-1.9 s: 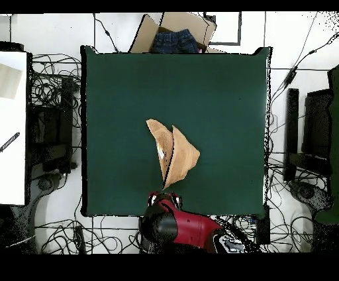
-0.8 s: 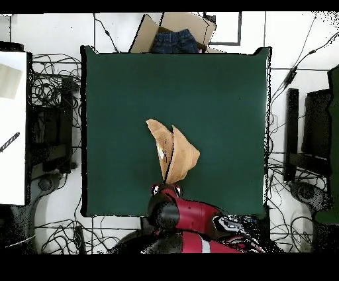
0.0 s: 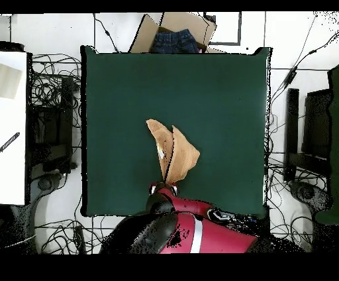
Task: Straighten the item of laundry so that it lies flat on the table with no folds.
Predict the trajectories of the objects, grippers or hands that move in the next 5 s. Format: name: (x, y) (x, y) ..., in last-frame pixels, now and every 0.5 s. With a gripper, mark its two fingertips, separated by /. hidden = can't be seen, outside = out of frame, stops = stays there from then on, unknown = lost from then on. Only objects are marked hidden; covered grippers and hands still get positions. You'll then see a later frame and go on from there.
tan towel: (174, 152) (174, 152) (175, 151) (175, 150) (175, 149) (176, 148) (178, 147) (179, 147) (180, 146) stops
gripper: (157, 182)/(166, 182) (159, 180)/(168, 179) (161, 179)/(171, 179) (166, 174)/(170, 174) (167, 172)/(167, 172) (171, 169)/(171, 169) (179, 167)/(179, 167) (180, 157)/(180, 157) (182, 151)/(182, 151) (190, 144)/(190, 144) (199, 135)/(199, 135)

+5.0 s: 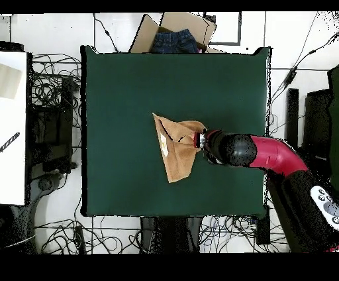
tan towel: (181, 144) (185, 144) (191, 142) (199, 141) (208, 140) (222, 140) (233, 135) (237, 134) (237, 136) (237, 139) (229, 150)
gripper: (199, 135)/(199, 135) (205, 134)/(205, 134) (210, 136)/(210, 136) (217, 138)/(217, 138) (224, 140)/(224, 140) (234, 147)/(234, 147) (240, 145)/(240, 145) (241, 144)/(241, 144) (242, 143)/(242, 143) (246, 149)/(246, 149) (231, 161)/(231, 161)

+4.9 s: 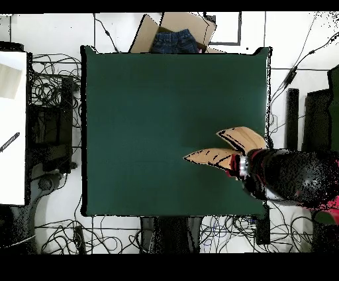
tan towel: (234, 152) (212, 145) (159, 121) (145, 113) (140, 107) (135, 105) (132, 105) (135, 107) (137, 109) (144, 109) (154, 113)
gripper: (237, 160)/(237, 160) (195, 149)/(195, 149) (150, 132)/(150, 132) (140, 117)/(140, 117) (126, 114)/(126, 114) (109, 112)/(109, 112) (116, 104)/(116, 104) (121, 102)/(121, 102) (119, 103)/(119, 103) (134, 114)/(134, 114) (162, 132)/(162, 132)

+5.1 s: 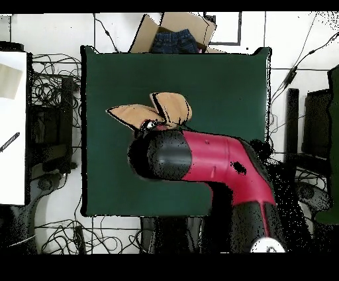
tan towel: (156, 115) (171, 148) (166, 145) (163, 146) (173, 146) (171, 149) (169, 147) (170, 142) (172, 134) (174, 127) (176, 122)
gripper: (164, 137)/(164, 137) (161, 153)/(161, 153) (158, 155)/(158, 155) (164, 159)/(164, 159) (177, 165)/(177, 165) (176, 167)/(176, 167) (163, 168)/(163, 168) (158, 157)/(158, 157) (156, 139)/(156, 139) (156, 118)/(156, 118) (164, 102)/(164, 102)

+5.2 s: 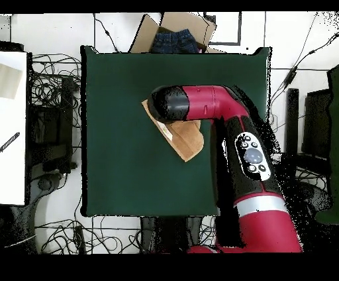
tan towel: (176, 120) (179, 112) (182, 105) stops
gripper: (167, 94)/(167, 94) (168, 87)/(171, 87) (166, 83)/(177, 82) (166, 83)/(177, 82) (162, 84)/(173, 82) (151, 86)/(162, 84) (153, 90)/(164, 88) (156, 91)/(167, 89) (159, 90)/(169, 88) (157, 94)/(166, 93) (156, 93)/(166, 91)

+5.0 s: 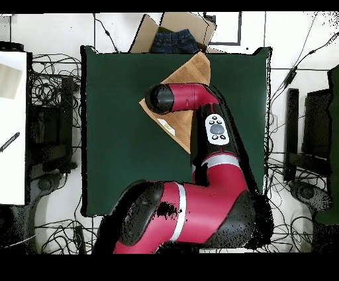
tan towel: (182, 104) (182, 104) (182, 104) (181, 104) (170, 106) (150, 111) (126, 120) stops
gripper: (156, 93)/(166, 91) (157, 92)/(164, 91) (161, 91)/(161, 91) (160, 91)/(160, 91) (147, 98)/(147, 98) (110, 116)/(110, 116) (90, 129)/(90, 129) (97, 125)/(99, 126) (108, 118)/(118, 122) (119, 115)/(128, 119) (133, 110)/(142, 115)

